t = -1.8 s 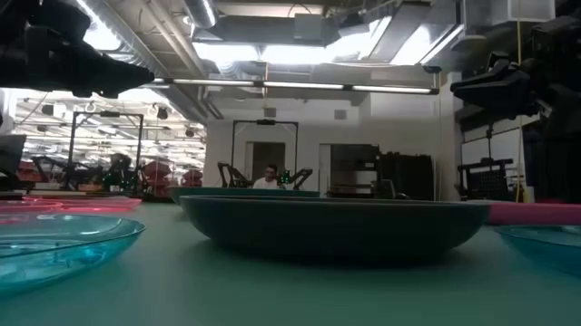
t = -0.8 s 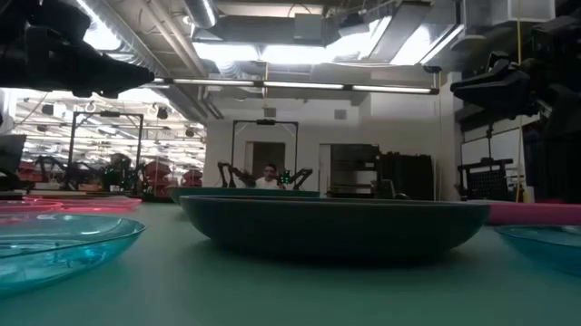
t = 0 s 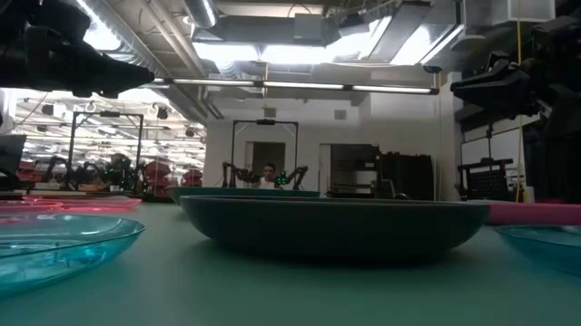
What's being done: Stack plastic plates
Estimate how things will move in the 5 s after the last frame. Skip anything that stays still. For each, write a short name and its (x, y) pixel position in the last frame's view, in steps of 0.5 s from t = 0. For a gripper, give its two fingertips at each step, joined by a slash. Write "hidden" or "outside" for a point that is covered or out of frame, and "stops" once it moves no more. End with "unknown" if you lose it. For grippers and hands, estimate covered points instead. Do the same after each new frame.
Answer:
robot's right gripper: (454, 94)/(451, 90) (452, 91)/(449, 88) (449, 78)/(446, 76) (450, 55)/(448, 56) (462, 55)/(459, 56) (438, 42)/(433, 43) (445, 81)/(430, 80) (455, 123)/(434, 122) (479, 173)/(452, 177) (489, 198)/(461, 203) (493, 212)/(465, 217)

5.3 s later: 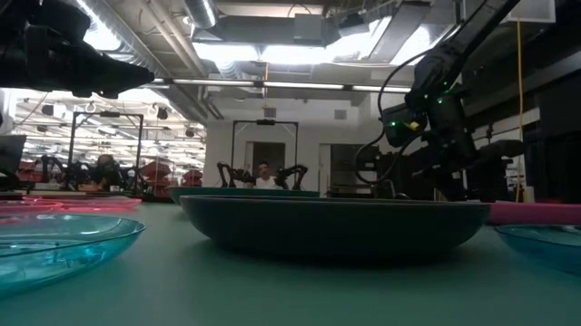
opaque pink plate: (536, 214) (536, 214) (536, 214) (536, 214) (539, 213) (545, 210) (531, 181) (432, 152) (365, 151) (297, 149) (264, 153)
robot's right gripper: (490, 214)/(466, 218) (482, 215)/(469, 218) (481, 216)/(476, 217) (493, 214)/(493, 214) (499, 212)/(499, 212) (501, 209)/(501, 209) (478, 181)/(478, 181) (399, 146)/(399, 146) (343, 140)/(343, 140) (298, 138)/(298, 138) (287, 152)/(287, 152)

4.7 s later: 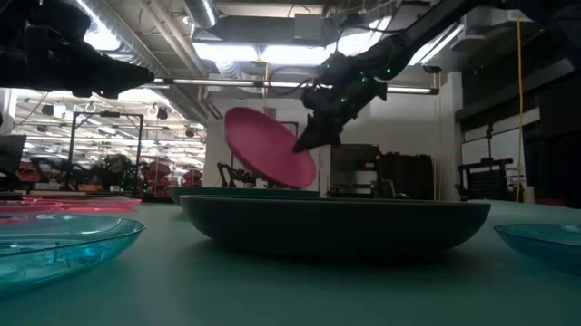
opaque pink plate: (271, 149) (262, 156) (257, 165) (257, 169) (257, 172) hidden hidden hidden hidden hidden hidden
robot's left gripper: (153, 77)/(149, 74) (153, 77)/(149, 74) (153, 77)/(149, 74) (153, 77)/(149, 74) (153, 77)/(149, 74) (153, 77)/(149, 74) (154, 73)/(149, 69) (149, 32)/(144, 23) (171, 30)/(167, 20) (225, 47)/(226, 36) (262, 91)/(267, 77)
robot's right gripper: (295, 150)/(295, 150) (284, 159)/(284, 159) (284, 164)/(284, 164) (285, 164)/(285, 164) (285, 164)/(287, 166) (286, 165)/(287, 166) (286, 165)/(287, 166) (289, 154)/(290, 155) (331, 125)/(330, 125) (383, 103)/(378, 103) (423, 128)/(417, 127)

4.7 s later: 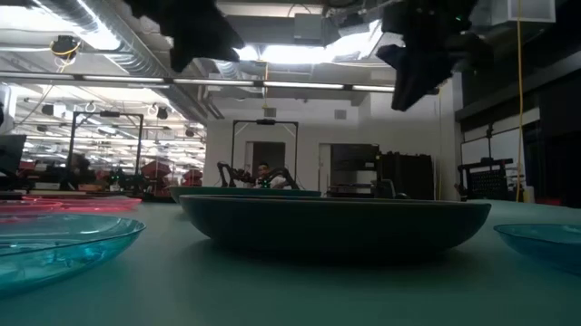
dark grey plate: (335, 227) (335, 227) (335, 227) (335, 227) (335, 227) (335, 227) (335, 227) (335, 227) (338, 227) (386, 183) (390, 155)
robot's left gripper: (241, 60)/(244, 49) (262, 125)/(270, 110) (261, 151)/(273, 136) (270, 154)/(283, 142) (279, 157)/(292, 147) (275, 190)/(290, 179) (272, 198)/(287, 187) (270, 199)/(286, 189) (262, 228)/(278, 218) (278, 220)/(279, 219) (293, 196)/(294, 195)
robot's right gripper: (401, 110)/(396, 109) (433, 133)/(427, 131) (430, 126)/(424, 124) (428, 125)/(422, 123) (428, 125)/(422, 123) (425, 120)/(419, 118) stops

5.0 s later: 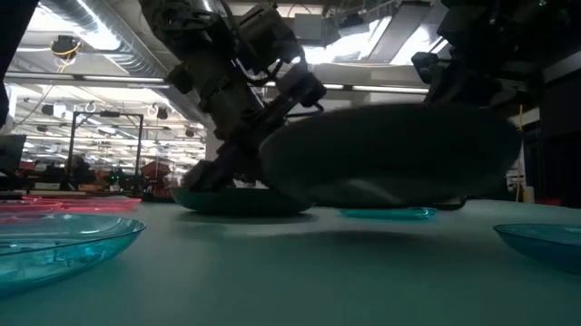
dark grey plate: (390, 155) (335, 134) (290, 130) (270, 149) (244, 170) (242, 176) (241, 181) (241, 186) (245, 190) stops
robot's left gripper: (293, 196)/(294, 195) (285, 137)/(285, 136) (252, 142)/(253, 141) (236, 150)/(237, 150) (214, 162)/(214, 162) (201, 176)/(202, 176) (204, 177)/(206, 176) (207, 176)/(215, 174) (212, 174)/(220, 172) (217, 160)/(224, 155) (218, 105)/(224, 99)
robot's right gripper: (426, 120)/(420, 118) (426, 119)/(419, 117) (422, 117)/(416, 115) (423, 118)/(417, 115) (423, 118)/(417, 115) (423, 118)/(416, 115) (423, 118)/(416, 115) (423, 118)/(416, 115) (423, 118)/(416, 115) (401, 103)/(397, 101) (395, 101)/(392, 98)

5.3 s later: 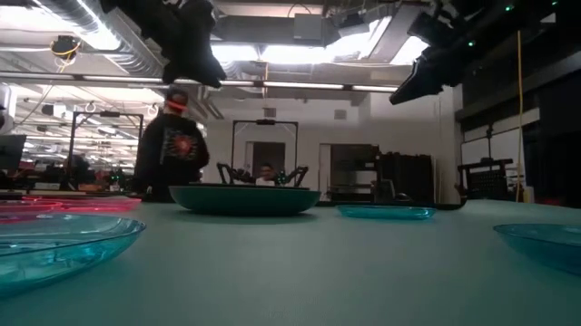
translucent blue plate: (387, 213) (387, 213) (387, 213) (387, 213) (387, 213) (387, 213) (387, 213) (389, 212) (393, 211) (397, 211) (401, 213)
robot's left gripper: (220, 86)/(224, 79) (224, 75)/(228, 68) stops
robot's right gripper: (391, 102)/(390, 100) (390, 132)/(390, 133) (395, 175)/(396, 175) (401, 198)/(401, 198) (404, 210)/(404, 210) (405, 213)/(405, 214) (405, 213)/(405, 214) (405, 213)/(404, 214) (403, 213)/(403, 213) (403, 213)/(403, 213) (392, 200)/(392, 200)

